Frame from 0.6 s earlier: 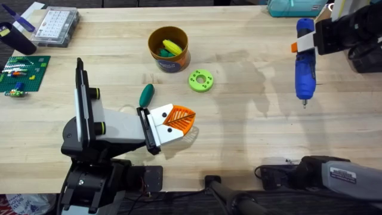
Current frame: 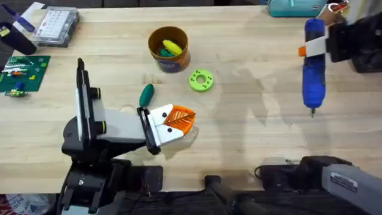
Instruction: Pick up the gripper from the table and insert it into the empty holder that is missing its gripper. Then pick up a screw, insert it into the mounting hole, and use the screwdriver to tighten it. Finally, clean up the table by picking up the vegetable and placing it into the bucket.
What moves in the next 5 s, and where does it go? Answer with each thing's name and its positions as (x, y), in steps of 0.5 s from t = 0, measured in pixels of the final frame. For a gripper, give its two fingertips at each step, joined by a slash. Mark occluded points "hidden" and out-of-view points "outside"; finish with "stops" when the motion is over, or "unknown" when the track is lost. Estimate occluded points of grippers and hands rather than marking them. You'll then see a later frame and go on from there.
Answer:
blue electric screwdriver: (314, 65) (317, 46) (320, 28) (301, 16) (261, 25) (227, 40) (177, 42) (150, 50) (142, 56) (139, 58) (137, 58)
right gripper: (299, 51)/(300, 56) outside outside outside outside (209, 44)/(224, 14) (159, 47)/(168, 18) (134, 59)/(139, 32) (128, 70)/(131, 44) (125, 71)/(128, 47) (123, 70)/(126, 47)

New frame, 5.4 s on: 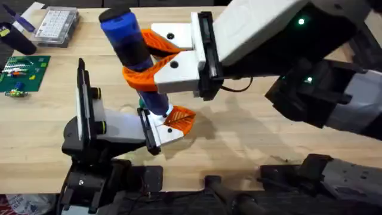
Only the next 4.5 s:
blue electric screwdriver: (137, 62) (139, 62) (140, 63) (144, 63) (148, 63) (149, 62) (150, 61) (151, 62) (150, 64) (148, 65)
right gripper: (123, 73)/(127, 50) (125, 72)/(129, 50) (126, 72)/(130, 51) (130, 72)/(134, 50) (133, 72)/(138, 51) (134, 69)/(140, 49) (136, 66)/(141, 46) (137, 65)/(143, 46) (135, 71)/(140, 51) (134, 73)/(139, 52)

